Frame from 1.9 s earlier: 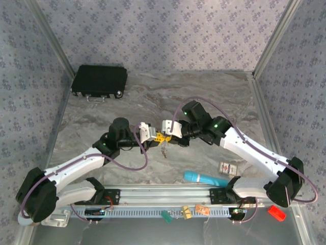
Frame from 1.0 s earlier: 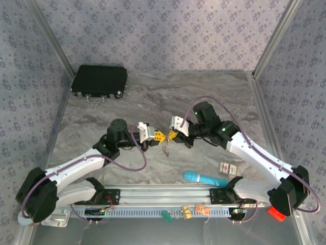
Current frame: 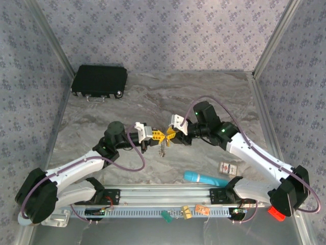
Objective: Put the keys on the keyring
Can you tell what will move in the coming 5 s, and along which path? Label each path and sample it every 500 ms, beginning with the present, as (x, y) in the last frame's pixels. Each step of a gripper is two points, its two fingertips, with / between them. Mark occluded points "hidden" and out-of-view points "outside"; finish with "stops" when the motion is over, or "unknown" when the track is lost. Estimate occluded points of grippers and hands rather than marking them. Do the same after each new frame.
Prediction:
robot's right gripper: (167, 137)/(167, 133) (168, 136)/(168, 136) (166, 135)/(166, 135) (168, 137)/(169, 132) (167, 137)/(168, 132) (172, 133)/(173, 128) (166, 139)/(166, 136) (167, 137)/(167, 137) (166, 138)/(166, 137) (170, 138)/(171, 133) (167, 137)/(168, 136)

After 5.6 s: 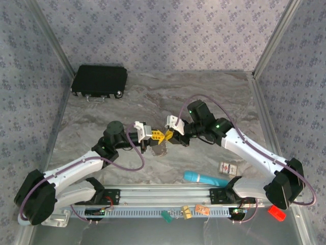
large metal keyring plate: (159, 142) (164, 143) (166, 142) (167, 143) (167, 143) (165, 143) stops
key with yellow tag: (161, 140) (171, 138) (170, 138) (170, 138) (169, 138) (167, 138) (171, 138) (171, 139) (172, 139) (168, 140) (162, 140)

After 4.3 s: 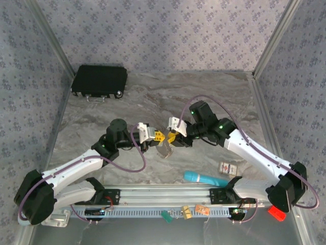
large metal keyring plate: (164, 143) (162, 144) (170, 142) (167, 144) (166, 143) (166, 141) (162, 139) (146, 140) (147, 141) (159, 143) (160, 143)
key with yellow tag: (171, 140) (163, 140) (163, 140) (163, 140) (164, 139) (161, 137) (159, 135) (152, 133) (161, 137) (181, 144) (184, 144)
robot's left gripper: (165, 137)/(165, 137) (164, 138)/(164, 138) (166, 138)/(166, 138) (166, 137)/(166, 137) (166, 136)/(166, 136) (165, 136)/(165, 136) (148, 120)/(159, 137) (89, 120)/(107, 113) (91, 123)/(109, 116) (94, 121)/(113, 116) (92, 116)/(111, 115)
robot's right gripper: (169, 141)/(169, 137) (167, 139)/(167, 139) (169, 142)/(169, 138) (168, 142)/(168, 138) (167, 142)/(167, 139) (170, 136)/(170, 135) (169, 133)/(169, 133) (138, 130)/(138, 130) (165, 137)/(165, 137) (186, 142)/(187, 137) (217, 116)/(224, 114)

